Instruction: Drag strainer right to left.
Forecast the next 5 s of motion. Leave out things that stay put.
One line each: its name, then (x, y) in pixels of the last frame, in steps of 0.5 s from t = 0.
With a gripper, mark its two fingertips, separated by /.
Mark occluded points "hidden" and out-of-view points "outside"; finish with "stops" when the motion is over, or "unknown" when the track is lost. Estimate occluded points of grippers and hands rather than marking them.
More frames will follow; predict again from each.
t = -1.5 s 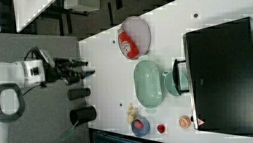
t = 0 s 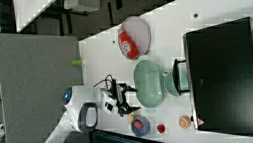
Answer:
green oval strainer: (148, 84) (148, 84) (146, 84) (143, 83) (139, 83) (133, 82) (126, 83) (119, 84) (112, 84) (107, 84) (106, 85)
black two-finger gripper: (138, 91)/(141, 108) (145, 81)/(148, 97) (147, 75)/(150, 91) (142, 75)/(144, 90) (137, 75)/(139, 90) (131, 75)/(132, 89) (125, 77)/(127, 90) (119, 77)/(120, 90) (111, 77)/(113, 90) (105, 77)/(107, 90) (100, 78)/(103, 90)

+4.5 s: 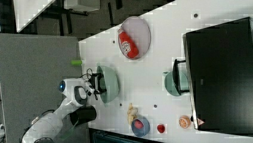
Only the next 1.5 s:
black two-finger gripper: (104, 77)/(107, 90) (100, 78)/(103, 90) (94, 79)/(97, 91) (91, 79)/(94, 92)

